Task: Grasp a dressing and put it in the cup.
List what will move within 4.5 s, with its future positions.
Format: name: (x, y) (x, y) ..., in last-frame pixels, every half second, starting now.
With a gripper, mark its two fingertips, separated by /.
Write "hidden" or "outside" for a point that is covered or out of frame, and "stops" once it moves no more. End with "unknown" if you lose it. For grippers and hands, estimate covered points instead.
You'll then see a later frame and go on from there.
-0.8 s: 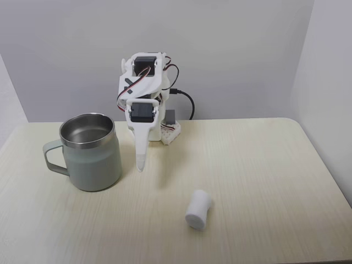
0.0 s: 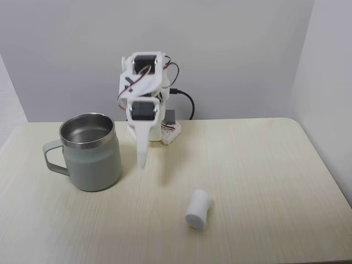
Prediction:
white dressing roll: (199, 210) (199, 210) (199, 210) (199, 210) (197, 209) (187, 195) (168, 161) (129, 126) (85, 108) (79, 116)
white robot gripper: (142, 168)/(142, 165) (146, 140)/(147, 138) (164, 155)/(185, 158) (180, 183)/(215, 193) (186, 206)/(214, 216) (179, 196)/(197, 202) (161, 164)/(176, 168) (127, 130)/(134, 134) (86, 111)/(85, 117) (79, 116)/(76, 122)

